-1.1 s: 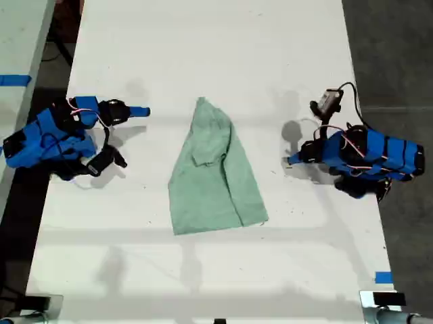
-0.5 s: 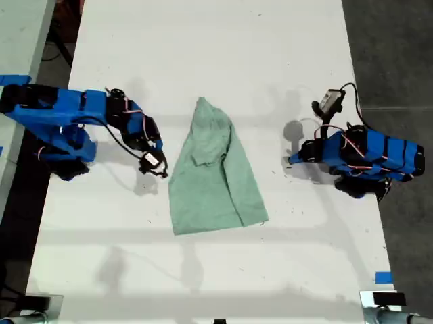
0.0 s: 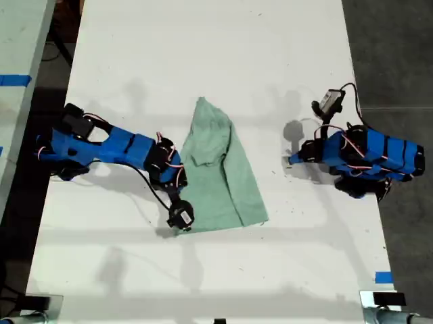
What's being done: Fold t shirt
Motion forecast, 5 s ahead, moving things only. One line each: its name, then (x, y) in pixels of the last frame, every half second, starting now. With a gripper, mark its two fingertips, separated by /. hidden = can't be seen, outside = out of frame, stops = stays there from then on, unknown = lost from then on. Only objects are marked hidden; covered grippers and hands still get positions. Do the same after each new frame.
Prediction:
green t-shirt: (214, 179) (213, 179) (209, 181) (202, 184) (205, 181) (209, 178) stops
robot's left gripper: (182, 194)/(182, 194) (173, 210)/(197, 205) (173, 207)/(173, 207) (168, 205)/(169, 205) (183, 197)/(184, 197) (216, 196)/(216, 196) (210, 194)/(226, 190) (160, 121)/(160, 121) (143, 105)/(143, 105) stops

